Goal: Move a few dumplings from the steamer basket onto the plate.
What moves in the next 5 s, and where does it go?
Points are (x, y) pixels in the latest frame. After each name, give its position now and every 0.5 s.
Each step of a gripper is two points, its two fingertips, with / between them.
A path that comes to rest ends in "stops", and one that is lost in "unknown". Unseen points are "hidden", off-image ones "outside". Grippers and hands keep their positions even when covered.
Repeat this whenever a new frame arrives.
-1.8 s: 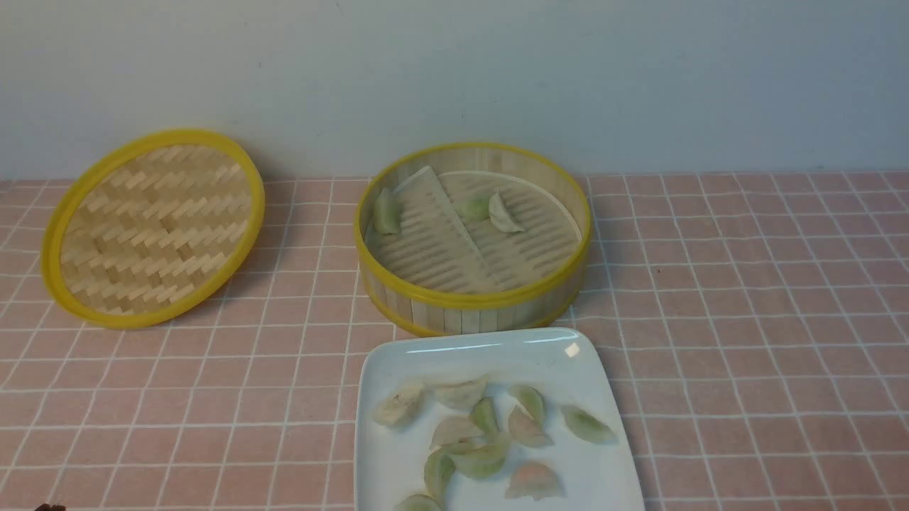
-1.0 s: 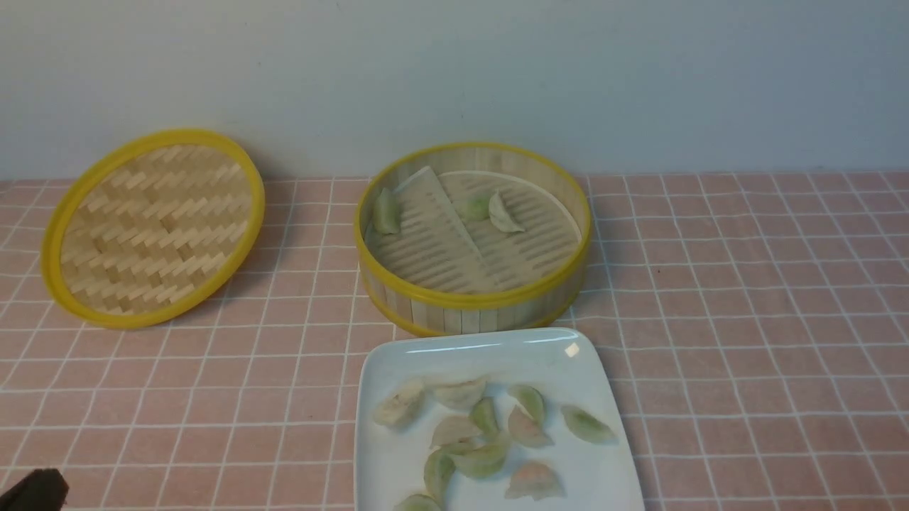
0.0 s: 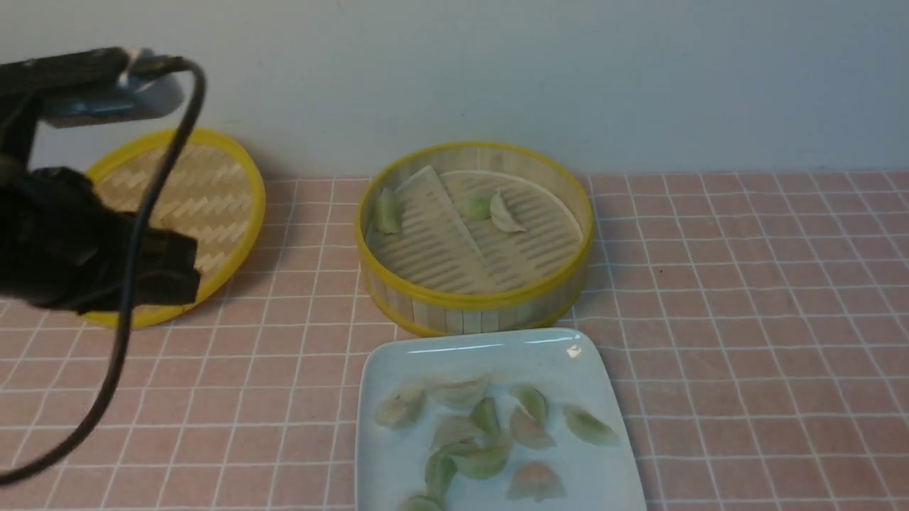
long green dumpling: (386, 212) (386, 212) (386, 212) (385, 209) (382, 204) (374, 173) (391, 352) (401, 468) (399, 481) stops
robot's left gripper: (190, 291)/(190, 291) (310, 197)/(310, 197) (393, 186)/(411, 194) (378, 206)/(406, 224) (383, 210)/(402, 223) (370, 170)/(392, 184) (405, 350)/(430, 363) (392, 451)/(421, 469) (386, 337)/(393, 341) (262, 338)/(262, 338) (187, 385)/(187, 385)
robot's right gripper: outside outside (899, 373)/(899, 373) (897, 371)/(897, 371) (897, 371)/(897, 371) (891, 371)/(891, 371) (880, 364)/(880, 364) (836, 368)/(836, 368) (674, 264)/(675, 264) (521, 227)/(540, 220) (489, 229)/(516, 220)

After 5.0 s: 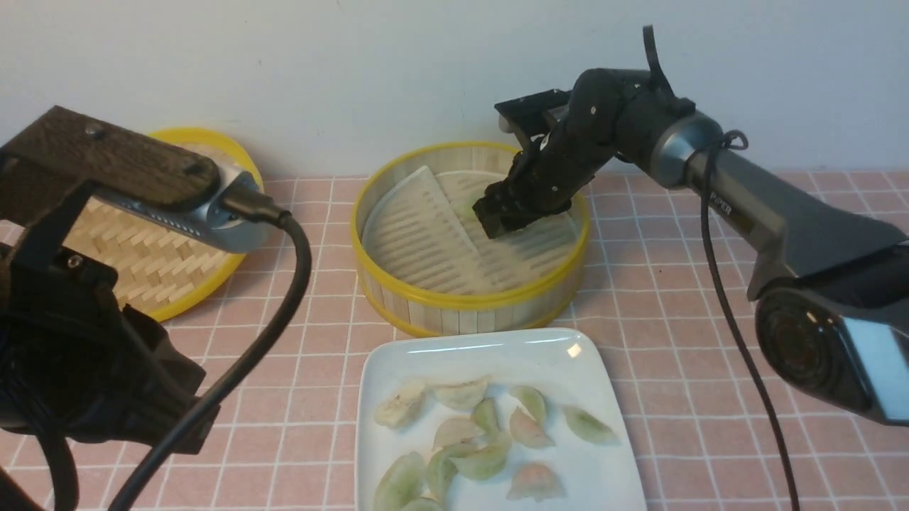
pale green dumpling: (479, 206) (479, 206) (479, 206) (479, 206) hidden hidden hidden hidden (519, 180) (549, 315) (579, 450)
robot's left gripper: (187, 385)/(187, 385) (166, 373)/(166, 373) (180, 347)/(181, 347) (174, 352)/(174, 352) (150, 383)/(150, 383) (142, 378)/(142, 378) (140, 376)/(140, 376) (136, 373)/(136, 373) (135, 373)/(135, 373) (155, 345)/(155, 345) (163, 349)/(163, 349)
robot's right gripper: (489, 229)/(516, 220) (514, 187)/(529, 183) (530, 378)/(546, 371) (477, 258)/(522, 240) (482, 201)/(518, 184) (469, 223)/(498, 200) (469, 221)/(485, 199) (484, 223)/(499, 203) (523, 110)/(552, 100) (569, 431)/(599, 409) (580, 468)/(626, 440)

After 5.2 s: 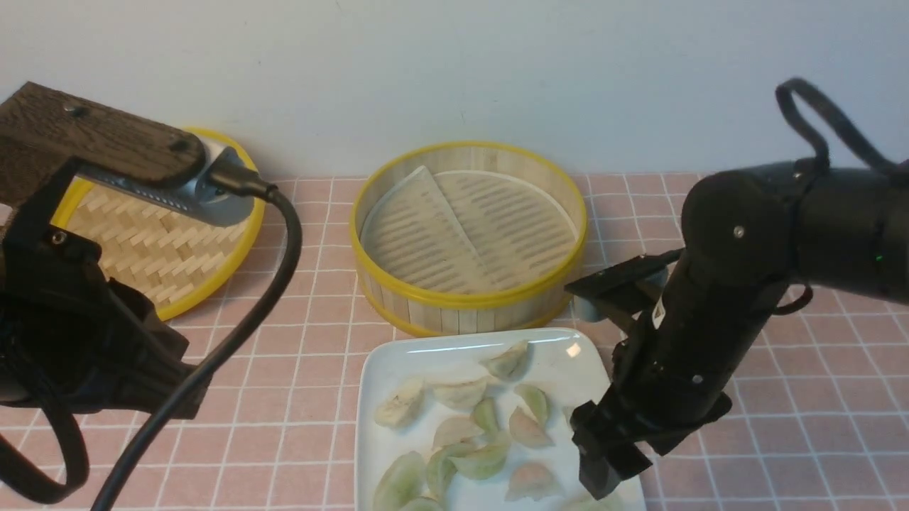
robot's left gripper: (169, 353)/(169, 353) (174, 355)/(174, 356) (219, 308)/(219, 309) (178, 350)/(178, 350) (102, 411)/(102, 411) (98, 399)/(98, 399) (51, 507)/(51, 507) outside stops
robot's right gripper: (593, 481)/(649, 445) (820, 325)/(821, 324) outside outside outside outside outside outside outside outside outside

